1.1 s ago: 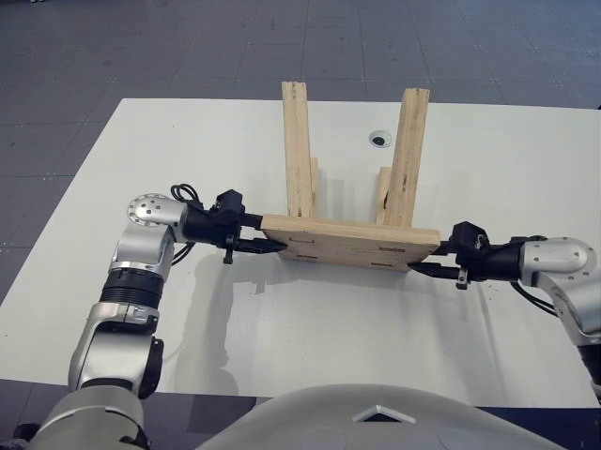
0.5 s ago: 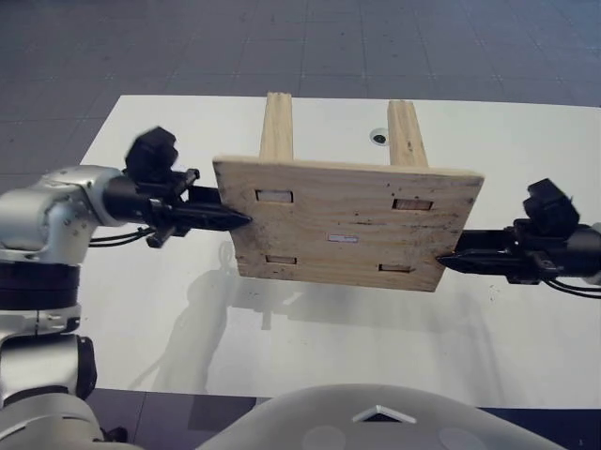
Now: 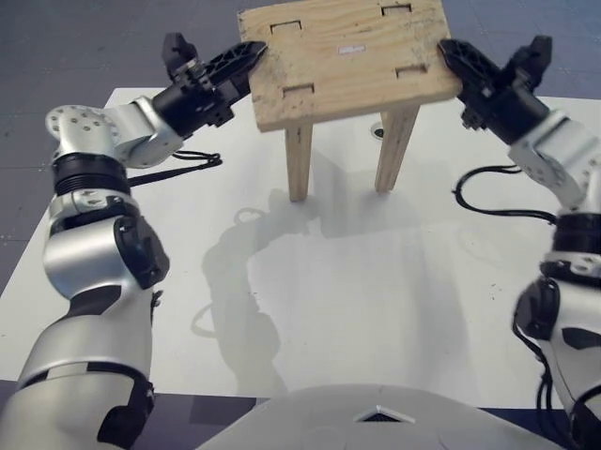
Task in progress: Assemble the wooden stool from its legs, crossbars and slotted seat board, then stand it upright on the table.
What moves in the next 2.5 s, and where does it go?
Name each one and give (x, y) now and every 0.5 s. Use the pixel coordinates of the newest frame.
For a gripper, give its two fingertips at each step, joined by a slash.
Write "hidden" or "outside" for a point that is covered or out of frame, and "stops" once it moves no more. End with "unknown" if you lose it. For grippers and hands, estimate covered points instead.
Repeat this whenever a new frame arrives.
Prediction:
wooden stool: (346, 81) (344, 78) (343, 76) (340, 75) (332, 81) (331, 76)
left gripper: (267, 45)/(267, 67) outside outside outside (287, 4)/(306, 11) outside
right gripper: (439, 42)/(437, 65) outside outside outside (496, 67)/(520, 77) (459, 90)/(485, 96)

